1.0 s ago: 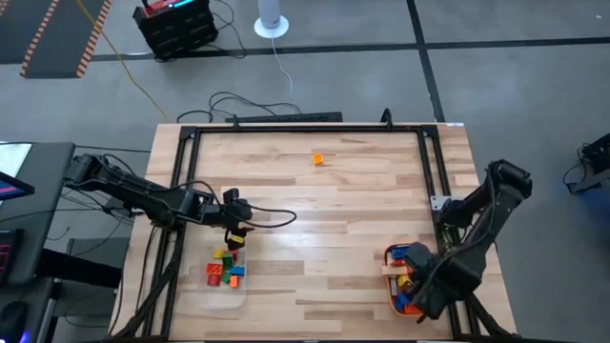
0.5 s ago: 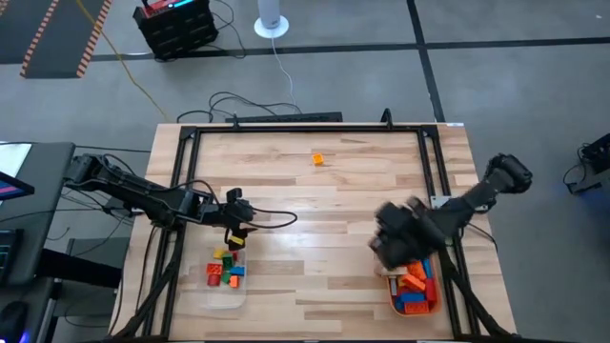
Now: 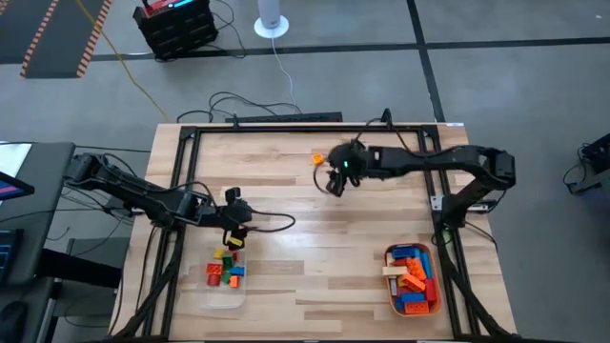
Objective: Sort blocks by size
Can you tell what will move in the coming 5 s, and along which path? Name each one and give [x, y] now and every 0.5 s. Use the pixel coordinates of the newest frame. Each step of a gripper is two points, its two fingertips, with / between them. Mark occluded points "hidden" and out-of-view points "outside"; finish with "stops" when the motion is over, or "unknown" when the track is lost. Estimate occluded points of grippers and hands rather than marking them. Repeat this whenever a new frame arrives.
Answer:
small yellow block: [317, 158] [317, 158] [317, 158] [317, 160] [317, 162] [294, 203] [281, 217] [281, 219] [279, 221] [269, 231] [241, 248]
robot's left gripper: [256, 212]/[258, 226] [254, 207]/[256, 222] [252, 203]/[254, 217] [251, 203]/[253, 217] [254, 202]/[256, 217] [265, 200]/[264, 215] [274, 218]/[270, 230] [283, 213]/[280, 223] [283, 214]/[281, 223] [279, 219]/[277, 223] [240, 260]/[237, 266]
robot's right gripper: [327, 175]/[333, 164] [318, 171]/[319, 157] [316, 166]/[316, 152] [317, 168]/[316, 156] [318, 171]/[318, 163] [292, 210]/[290, 201] [282, 226]/[279, 216] [283, 227]/[280, 217] [279, 229]/[276, 219] [293, 233]/[289, 219] [328, 234]/[327, 219]

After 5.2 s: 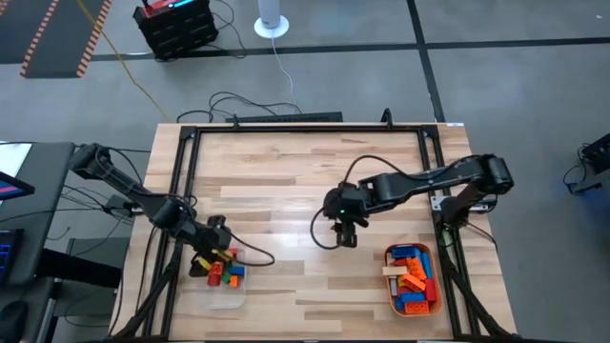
small yellow block: [227, 255] [226, 262] [226, 269] stops
robot's left gripper: [227, 255]/[225, 262] [237, 239]/[233, 253] [240, 212]/[239, 222] [230, 186]/[230, 189] [226, 181]/[226, 184] [228, 185]/[228, 188] [228, 191]/[228, 194] stops
robot's right gripper: [331, 229]/[332, 215] [345, 209]/[347, 196] [360, 207]/[361, 195] [372, 196]/[373, 187] [375, 180]/[377, 175] [375, 189]/[377, 182] stops

